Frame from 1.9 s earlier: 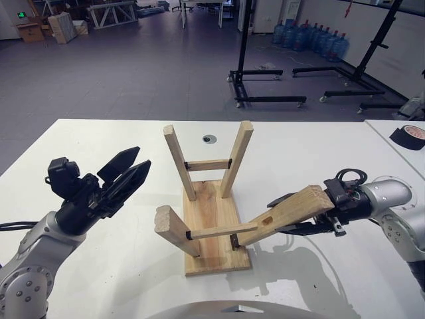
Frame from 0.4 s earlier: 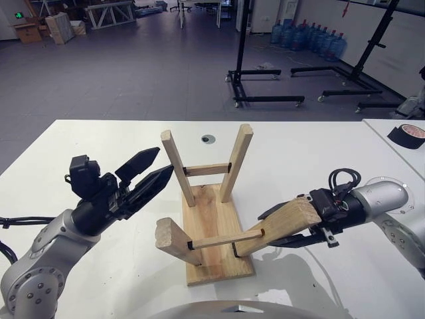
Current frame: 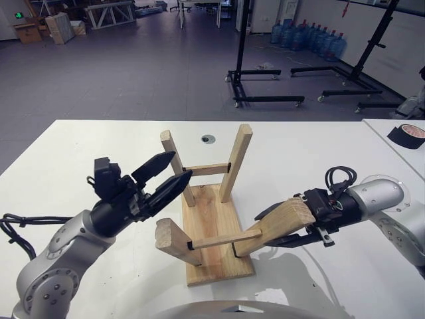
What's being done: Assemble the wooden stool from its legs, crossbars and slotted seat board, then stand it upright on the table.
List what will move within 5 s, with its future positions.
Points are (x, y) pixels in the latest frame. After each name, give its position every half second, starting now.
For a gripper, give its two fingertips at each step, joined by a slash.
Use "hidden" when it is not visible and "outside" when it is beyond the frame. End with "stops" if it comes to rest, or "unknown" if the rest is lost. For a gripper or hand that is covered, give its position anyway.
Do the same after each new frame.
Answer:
wooden stool: (212, 219) (207, 217) (208, 219) (209, 220) (209, 213) (209, 195) (209, 185) (209, 183) (208, 183) (210, 182) (211, 181)
wooden stool leg: (274, 228) (267, 227) (267, 232) (266, 235) (265, 223) (262, 187) (259, 173) (260, 170) (259, 170) (262, 167) (265, 163)
left gripper: (175, 152)/(193, 171) (192, 151)/(211, 171) (167, 156)/(187, 176) (152, 182)/(171, 206) (167, 237)/(181, 272) (183, 224)/(197, 247) (180, 208)/(195, 227) (178, 196)/(194, 212) (175, 192)/(192, 207) (187, 192)/(203, 220) (207, 179)/(224, 210)
right gripper: (254, 219)/(263, 244) (248, 218)/(256, 244) (261, 230)/(263, 263) (265, 240)/(261, 279) (248, 240)/(241, 273) (249, 220)/(239, 246) (261, 215)/(253, 242) (242, 142)/(224, 181) (236, 143)/(224, 169) (245, 137)/(231, 163) (278, 83)/(248, 115)

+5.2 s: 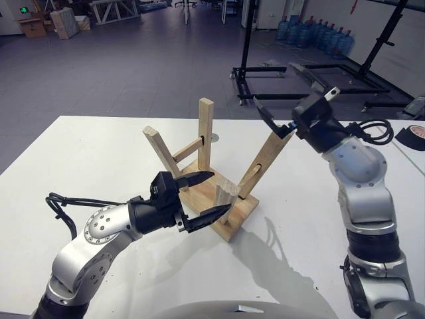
wooden stool: (212, 181) (209, 179) (206, 177) (205, 177) (205, 176) (205, 176) (204, 175) (205, 175) (208, 178) (208, 178) (209, 181)
wooden stool leg: (266, 161) (260, 162) (255, 163) (252, 163) (251, 164) (250, 165) (250, 165) (251, 166) (254, 168) (254, 169) (256, 171)
left gripper: (214, 173)/(231, 205) (216, 165)/(233, 194) (217, 157)/(234, 183) (217, 154)/(234, 179) (216, 154)/(233, 178) (214, 154)/(231, 178) (212, 152)/(229, 177) (208, 159)/(224, 184) (202, 173)/(218, 200) (192, 180)/(206, 206) (201, 188)/(211, 216)
right gripper: (290, 63)/(254, 97) (275, 90)/(246, 120) (260, 116)/(238, 143) (251, 133)/(233, 157) (247, 142)/(230, 165) (242, 152)/(228, 173) (241, 152)/(227, 172) (243, 152)/(230, 173) (258, 144)/(243, 167) (269, 176)/(260, 202) (243, 202)/(235, 229)

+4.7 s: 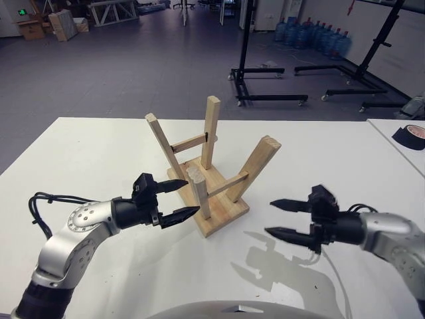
wooden stool: (208, 178) (209, 183) (209, 179) (209, 174) (211, 182) (215, 203) (225, 252) (223, 249) (221, 246) (221, 244) (219, 235)
wooden stool leg: (254, 169) (258, 172) (257, 164) (256, 155) (252, 157) (249, 174) (250, 229) (248, 232) (247, 234) (246, 233) (243, 226)
left gripper: (188, 182)/(200, 207) (211, 192)/(218, 221) (207, 180)/(216, 206) (204, 168)/(214, 191) (197, 159)/(207, 188) (190, 151)/(201, 189) (188, 152)/(203, 191) (173, 159)/(188, 195) (156, 186)/(168, 220) (145, 265)/(148, 308) (174, 257)/(181, 292)
right gripper: (270, 203)/(264, 229) (226, 201)/(216, 229) (225, 198)/(215, 217) (225, 196)/(215, 204) (236, 198)/(229, 207) (252, 207)/(249, 218) (269, 230)/(270, 238) (272, 225)/(272, 227) (280, 228)/(281, 230) (298, 253)/(301, 280) (270, 242)/(266, 273)

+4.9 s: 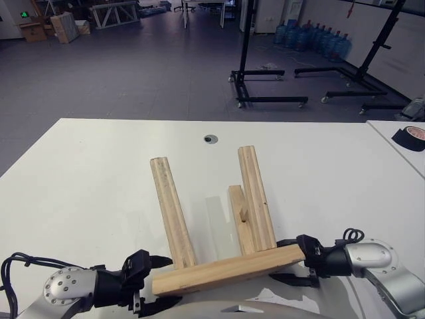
wooden stool: (219, 238) (216, 221) (216, 207) (218, 205) (222, 197) (223, 173) (222, 153) (221, 138) (220, 140) (216, 145) (216, 144)
wooden stool leg: (244, 229) (242, 217) (242, 209) (244, 209) (246, 206) (248, 191) (250, 176) (251, 165) (251, 173) (248, 177) (249, 176)
left gripper: (174, 261)/(182, 298) (172, 241)/(178, 270) (172, 223)/(176, 246) (174, 223)/(177, 237) (171, 215)/(175, 231) (162, 197)/(168, 199) (158, 181)/(165, 174) (168, 162)/(172, 152) (177, 134)/(179, 121) (167, 137)/(171, 123) (139, 131)/(159, 125)
right gripper: (272, 244)/(268, 275) (261, 235)/(256, 262) (253, 229)/(247, 251) (253, 235)/(248, 251) (262, 230)/(256, 245) (277, 214)/(270, 220) (285, 194)/(280, 189) (280, 166)/(281, 150) (265, 147)/(269, 132) (264, 144)/(264, 128) (295, 129)/(281, 118)

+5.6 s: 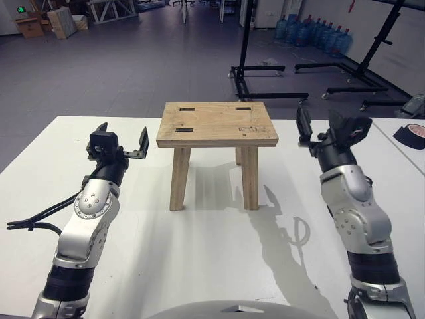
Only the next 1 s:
right gripper: (331, 110)/(300, 106) (320, 112)/(288, 113) (309, 114)/(276, 119)

